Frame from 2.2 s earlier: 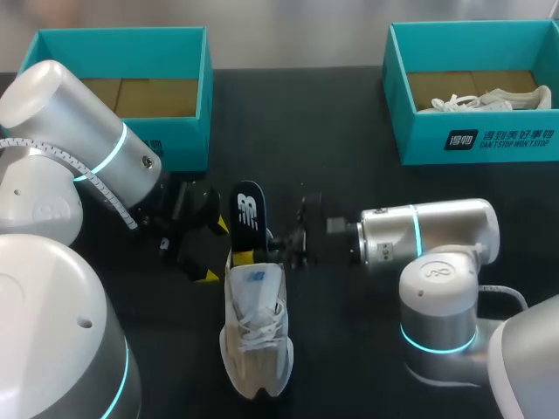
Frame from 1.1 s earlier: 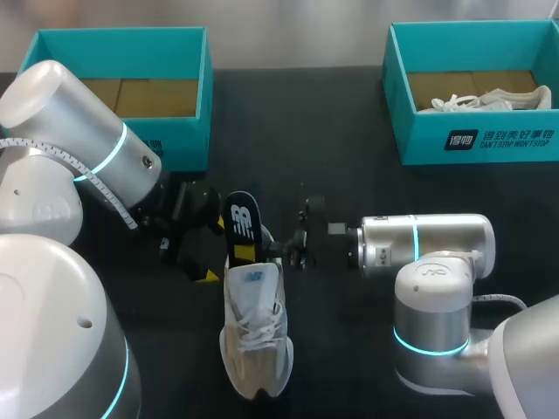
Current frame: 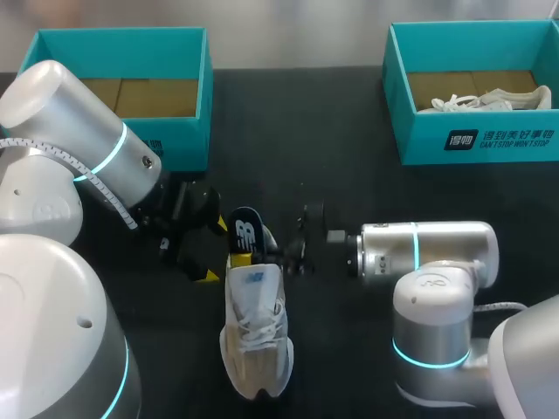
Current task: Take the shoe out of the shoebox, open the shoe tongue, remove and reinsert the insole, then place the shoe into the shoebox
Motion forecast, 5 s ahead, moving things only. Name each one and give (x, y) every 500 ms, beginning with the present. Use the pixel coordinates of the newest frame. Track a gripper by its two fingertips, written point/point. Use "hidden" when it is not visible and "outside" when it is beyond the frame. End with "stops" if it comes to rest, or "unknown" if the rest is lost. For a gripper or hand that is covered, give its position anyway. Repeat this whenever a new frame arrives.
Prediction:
black insole with white logo: (251, 293) (251, 296) (252, 299) (252, 308) stops
robot's right gripper: (227, 256)/(232, 250) (231, 243)/(234, 240) (235, 245)/(236, 245) (235, 264)/(236, 264) (231, 256)/(236, 251) (231, 242)/(232, 242) (231, 259)/(232, 259) (227, 255)/(234, 252) (227, 246)/(233, 243) (229, 252)/(230, 252) (224, 250)/(238, 244)

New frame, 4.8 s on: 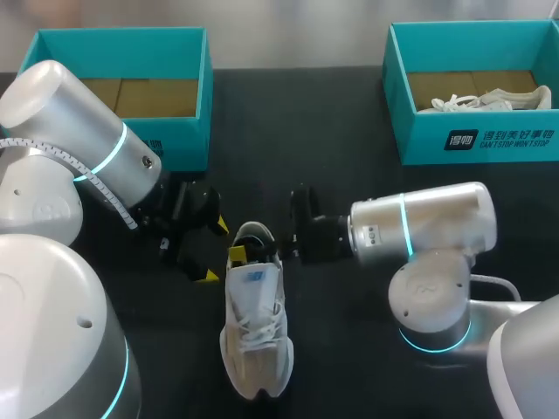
robot's left gripper: (221, 231)/(213, 272) (221, 231)/(213, 272) (220, 228)/(212, 269) (214, 222)/(204, 264) (207, 220)/(194, 262) (194, 207)/(176, 250) (165, 181)/(140, 223) (141, 144)/(107, 183) (117, 108)/(76, 145) (103, 98)/(59, 133) (103, 98)/(59, 133)
robot's right gripper: (226, 250)/(234, 247) (223, 252)/(243, 242) (223, 254)/(244, 245) (226, 253)/(250, 244) (231, 250)/(256, 241) (243, 243)/(270, 236) (254, 232)/(286, 225) (268, 212)/(306, 204) (269, 191)/(307, 188) (267, 204)/(270, 204) (263, 201)/(263, 201)

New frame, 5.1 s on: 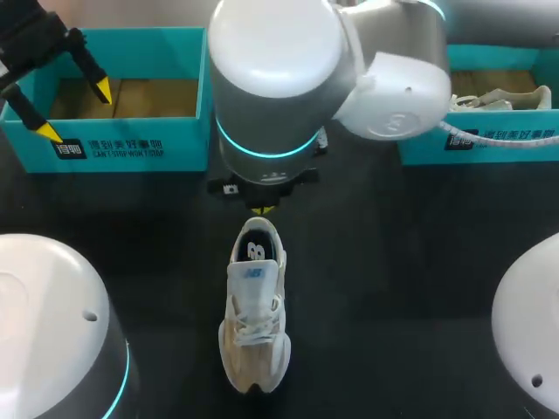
robot's right gripper: (256, 202)/(256, 202) (237, 209)/(237, 209) (219, 224)/(219, 224) (206, 237)/(206, 237) (231, 247)/(231, 247) (250, 252)/(250, 252) (260, 251)/(260, 251) (261, 247)/(261, 247) (265, 262)/(265, 262) (266, 256)/(266, 256) (271, 267)/(271, 267)

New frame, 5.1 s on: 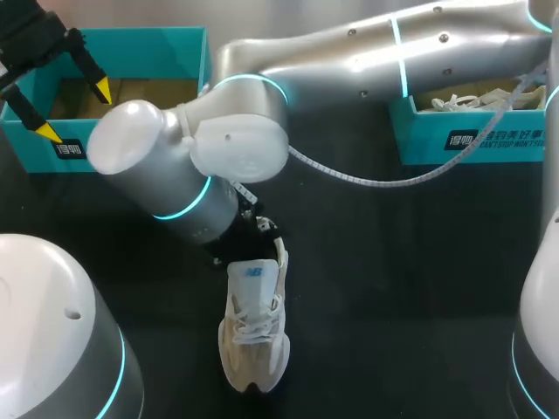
robot's right gripper: (271, 269)/(271, 269) (265, 267)/(265, 267) (271, 255)/(271, 255) (269, 264)/(269, 264) (265, 242)/(265, 242) (265, 235)/(265, 235) (264, 242)/(264, 242) (261, 244)/(261, 244) (256, 243)/(256, 243) (254, 251)/(254, 251) (241, 259)/(256, 258)

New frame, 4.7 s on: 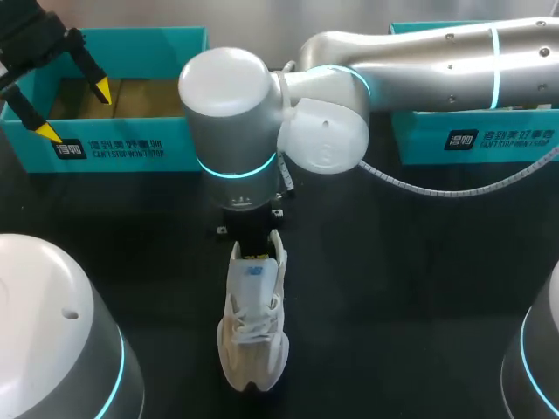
robot's right gripper: (253, 254)/(253, 254) (233, 262)/(265, 260) (223, 264)/(272, 261) (214, 275)/(265, 271) (215, 280)/(267, 274) (208, 292)/(262, 283) (207, 303)/(245, 294) (208, 295)/(230, 289) (219, 284)/(239, 279) (229, 274)/(244, 272) (227, 272)/(242, 269)

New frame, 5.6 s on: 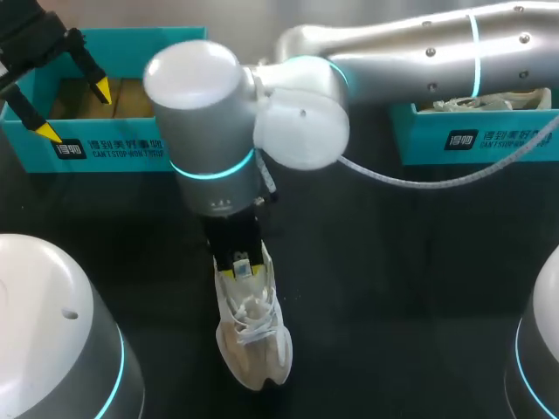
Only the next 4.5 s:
robot's right gripper: (231, 270)/(247, 267) (228, 255)/(263, 231) (231, 250)/(259, 205) (233, 249)/(249, 198) (228, 249)/(228, 199) (230, 240)/(225, 193) (238, 239)/(231, 196) (241, 241)/(234, 200) (241, 238)/(237, 208) (241, 237)/(238, 215)

